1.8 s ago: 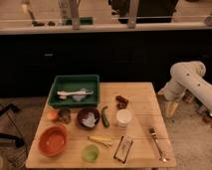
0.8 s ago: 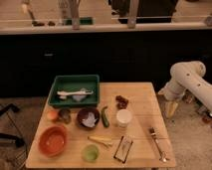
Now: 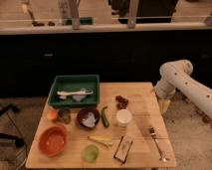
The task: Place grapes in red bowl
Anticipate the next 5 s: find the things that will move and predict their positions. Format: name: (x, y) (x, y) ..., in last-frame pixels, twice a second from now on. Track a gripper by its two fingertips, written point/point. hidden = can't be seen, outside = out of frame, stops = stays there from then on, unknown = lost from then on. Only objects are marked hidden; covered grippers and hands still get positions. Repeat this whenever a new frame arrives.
robot's right gripper: (158, 109)/(149, 91) (153, 107)/(142, 90) (148, 105)/(138, 88) (147, 104)/(136, 87) (145, 103)/(133, 87) (142, 103)/(131, 87) (139, 103)/(128, 87) (138, 104)/(127, 89) (137, 105)/(125, 90) (136, 106)/(124, 91) (136, 106)/(123, 92)

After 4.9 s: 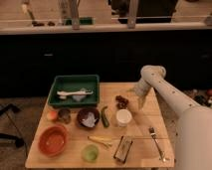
dark purple grapes: (122, 102) (123, 102) (123, 103) (124, 103) (124, 103) (125, 104) (125, 104) (120, 104) (116, 104) (112, 104) (108, 104)
robot's right gripper: (136, 106)/(124, 91) (131, 107)/(116, 94) (129, 108)/(113, 96) (130, 109)/(115, 97) (130, 108)/(118, 98) (127, 108)/(118, 101) (123, 106)/(121, 104) (125, 105)/(123, 104) (126, 103)/(125, 101) (126, 100)/(125, 99) (125, 98)/(124, 97)

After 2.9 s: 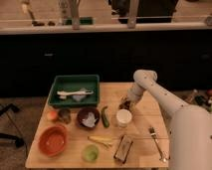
dark purple grapes: (126, 104) (121, 104) (117, 104) (113, 104) (108, 104) (104, 104) (100, 104) (96, 105) (91, 105) (87, 105) (83, 105)
robot's right gripper: (126, 107)/(121, 104) (125, 106)/(124, 104) (126, 103)/(124, 102) (126, 102)/(125, 100) (126, 99)/(124, 97) (122, 95)/(120, 94) (115, 95)/(112, 93) (109, 95)/(107, 94) (101, 96)/(99, 95) (89, 100)/(87, 99) (81, 104)/(79, 103)

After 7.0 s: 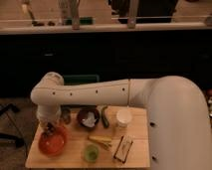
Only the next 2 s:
dark purple grapes: (49, 130) (50, 131) (50, 136) (50, 139) (51, 139)
robot's right gripper: (46, 129)/(43, 130) (46, 131)/(43, 132) (47, 136)/(44, 136) (47, 139)/(44, 139) (49, 139)/(45, 140)

